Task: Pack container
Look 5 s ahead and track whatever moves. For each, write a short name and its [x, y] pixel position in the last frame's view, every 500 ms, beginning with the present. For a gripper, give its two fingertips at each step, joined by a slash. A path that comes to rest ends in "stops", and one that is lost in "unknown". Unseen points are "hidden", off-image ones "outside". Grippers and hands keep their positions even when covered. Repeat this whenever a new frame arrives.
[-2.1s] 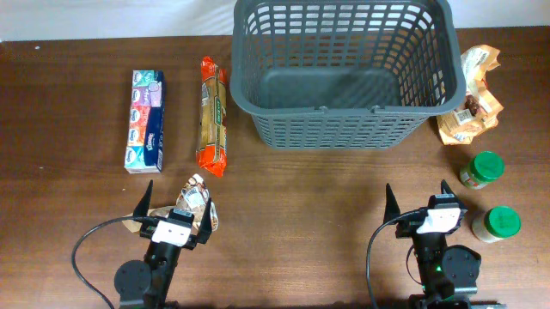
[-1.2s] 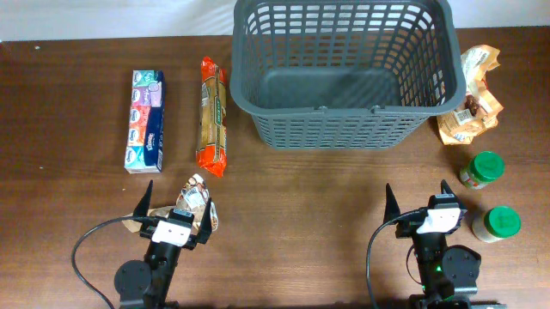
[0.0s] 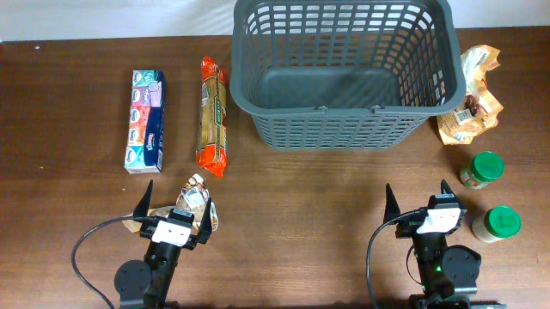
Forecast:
robot's right gripper: [391, 186]/[437, 182] [391, 186]/[437, 182] [391, 186]/[437, 182] [391, 186]/[437, 182] [392, 186]/[438, 183] [436, 187]/[492, 195] [471, 177]/[542, 186] [520, 188]/outside outside outside [531, 196]/outside

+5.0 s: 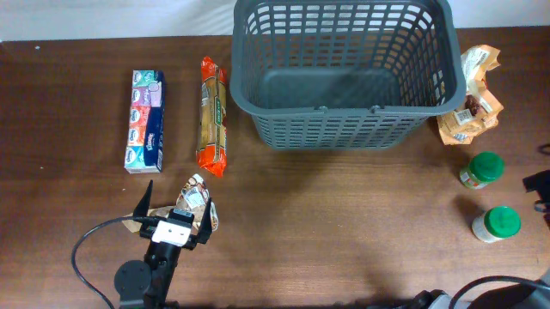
robot's right gripper: [531, 196]/outside [509, 204]/[534, 246] [502, 206]/[527, 247] [495, 207]/[519, 248] [485, 210]/[507, 250] [483, 209]/[504, 248] [479, 210]/[501, 248] [480, 209]/[502, 246] [484, 216]/[498, 238] [479, 221]/[494, 245] outside

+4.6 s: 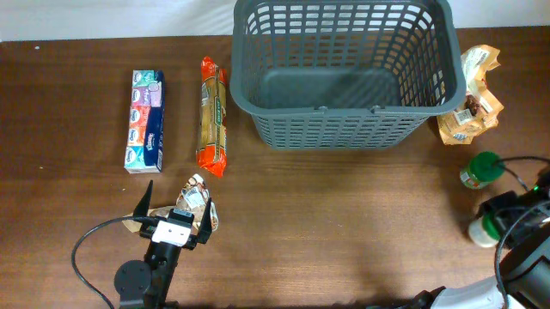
white jar with green lid: [492, 228] hidden hidden hidden [366, 76] [370, 89] [372, 99] [371, 101] [373, 102] [374, 103] hidden
robot's right gripper: [482, 220]/[497, 244] outside outside outside/[399, 9] [355, 71]/[380, 77] [359, 96]/[383, 101] [360, 103]/[384, 108] [357, 107]/[380, 110] [358, 105]/[382, 109] [358, 107]/[381, 110] [364, 110]/[388, 112]

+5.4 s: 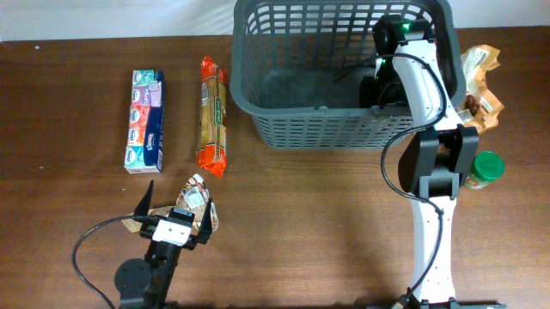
robot's right gripper: [365, 113]/[388, 115] [359, 114]/[396, 116] [361, 79]/[401, 83] [448, 24]/[502, 41] outside [510, 132]/[541, 172] [483, 157]/[511, 192] [476, 155]/[504, 189] [466, 163]/[493, 194] [465, 168]/[495, 198] [468, 169]/[499, 198]

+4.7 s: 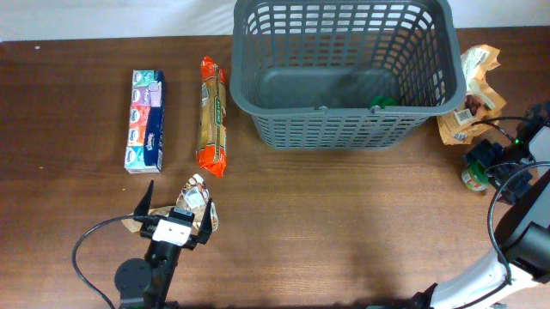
green labelled jar with green lid: [482, 173] [483, 173] [483, 173] [487, 177] [496, 171] hidden hidden [365, 27] [359, 60] [355, 79] [353, 92]
robot's right gripper: [467, 169]/[497, 199] [468, 169]/[500, 198] [465, 173]/[496, 202] [466, 176]/[493, 200] [476, 175]/[496, 193] [538, 100]/outside [496, 4]/[525, 23] [342, 32]/[373, 35] [347, 68]/[374, 70] [340, 83]/[365, 84] [339, 106]/[363, 106]

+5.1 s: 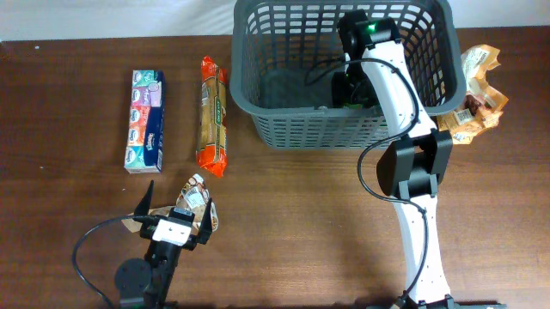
robot's right gripper: [338, 107]/[364, 106] [330, 107]/[367, 106] [401, 30]/[449, 38] outside [542, 38]/outside [491, 70]/[535, 76] [459, 78]/[499, 82] [452, 93]/[490, 98] [449, 100]/[486, 105] [444, 112]/[479, 118] [461, 112]/[464, 113]

